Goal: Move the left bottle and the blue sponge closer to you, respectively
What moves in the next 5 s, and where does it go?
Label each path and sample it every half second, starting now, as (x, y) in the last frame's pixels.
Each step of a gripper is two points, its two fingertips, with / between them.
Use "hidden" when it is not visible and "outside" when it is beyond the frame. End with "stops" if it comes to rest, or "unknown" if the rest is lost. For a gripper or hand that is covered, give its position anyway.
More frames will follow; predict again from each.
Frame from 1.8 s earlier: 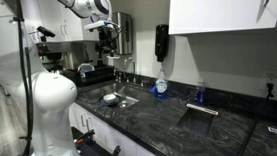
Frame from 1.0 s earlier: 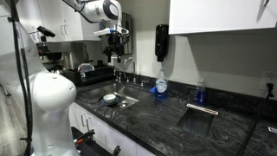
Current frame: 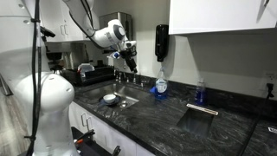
gripper: (136, 72)/(132, 71) (141, 74)/(137, 73) (143, 78)/(142, 75) (150, 78)/(148, 75) (160, 77)/(158, 74) (164, 78)/(160, 75) (164, 79)/(160, 76) (164, 78)/(161, 75) (163, 79)/(162, 77) (165, 81)/(165, 80) (166, 81)/(166, 81)

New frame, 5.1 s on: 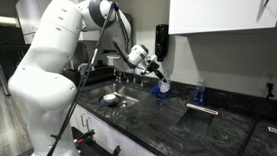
large blue dish soap bottle: (164, 86) (161, 86) (155, 85) (145, 89) (145, 88) (145, 92) (144, 96) stops
gripper: (166, 81)/(165, 81) (163, 81)/(163, 80) (157, 80)/(156, 79) (147, 85)/(145, 84) (147, 84)/(145, 83) (146, 86)/(144, 85) (147, 90)/(144, 89) (148, 91)/(144, 89) (148, 92)/(142, 89) (145, 95)/(140, 90) (136, 81)/(132, 76)

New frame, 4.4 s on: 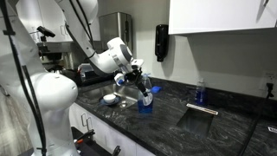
gripper: (146, 95)/(142, 90) (137, 84)/(133, 79) (137, 71)/(133, 68) (145, 71)/(137, 70) (148, 73)/(140, 73) (146, 74)/(138, 74) (145, 77)/(137, 76) (152, 80)/(143, 80) (155, 83)/(146, 83) (157, 82)/(148, 83) (155, 86)/(146, 86)

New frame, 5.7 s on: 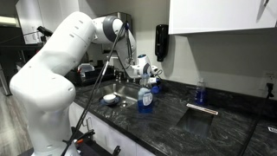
gripper: (158, 87)/(149, 88) (157, 89)/(149, 90) (156, 89)/(152, 90) (156, 88)/(155, 88) (156, 85)/(155, 85) (153, 84)/(152, 85) (150, 88)/(149, 88) (146, 92)/(145, 92) (147, 96)/(143, 96) (148, 92)/(140, 92) (145, 81)/(136, 81)

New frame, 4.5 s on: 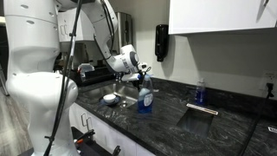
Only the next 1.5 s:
gripper: (148, 91)/(140, 91) (145, 81)/(136, 81) (141, 75)/(131, 74) (142, 70)/(132, 69)

